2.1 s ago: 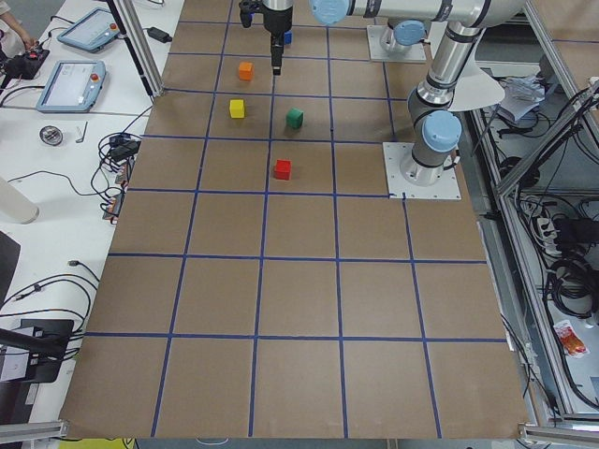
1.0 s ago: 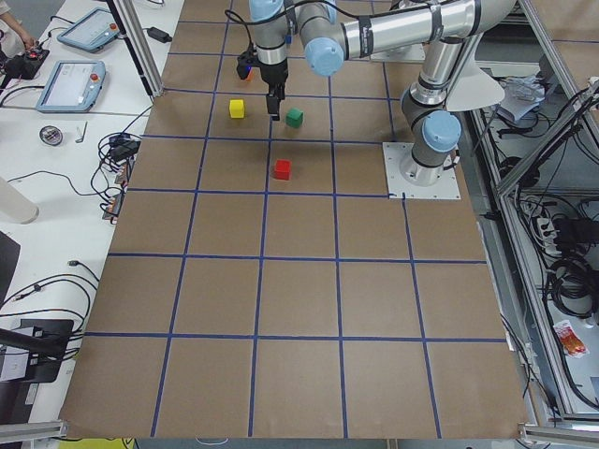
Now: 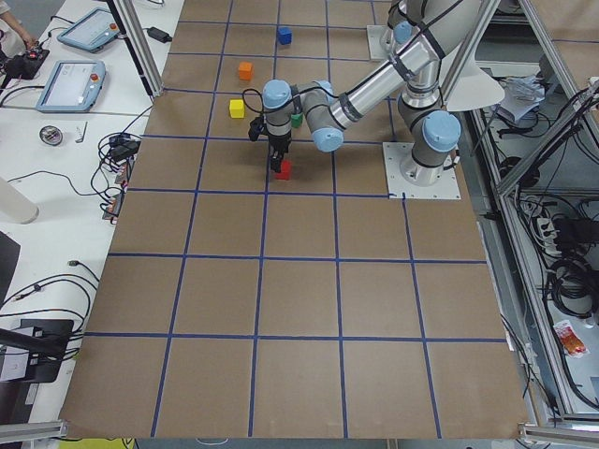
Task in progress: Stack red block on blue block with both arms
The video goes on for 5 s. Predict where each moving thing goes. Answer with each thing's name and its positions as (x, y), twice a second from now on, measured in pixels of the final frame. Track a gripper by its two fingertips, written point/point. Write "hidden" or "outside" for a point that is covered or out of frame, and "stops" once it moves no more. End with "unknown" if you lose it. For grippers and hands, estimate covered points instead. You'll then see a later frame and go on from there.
red block: (283, 169) (283, 170) (282, 169) (272, 127) (270, 97) (270, 94) stops
right gripper: (275, 170)/(279, 154) (276, 172)/(279, 160) (277, 173)/(279, 165) (268, 131)/(269, 123) (267, 100)/(268, 93) (268, 98)/(269, 90) (269, 96)/(270, 87) (267, 88)/(269, 78) (263, 76)/(266, 63) (264, 72)/(267, 58) (267, 70)/(270, 56)

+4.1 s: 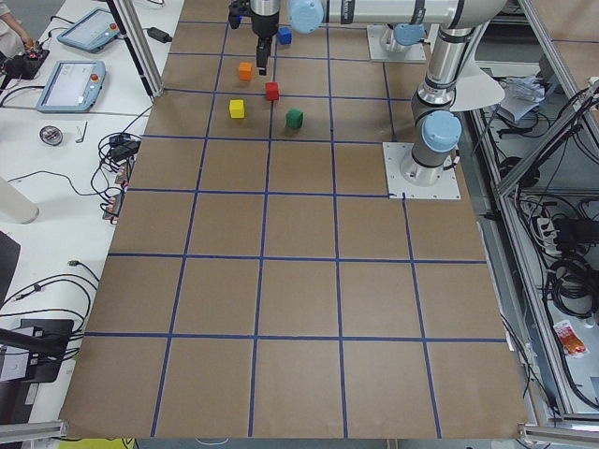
left gripper: outside outside outside (265, 53)/(267, 40) (265, 65)/(267, 52) (265, 78)/(267, 65) (265, 88)/(268, 75) (266, 89)/(268, 79) (267, 91)/(268, 82) (268, 82)/(269, 75) (268, 40)/(269, 34)

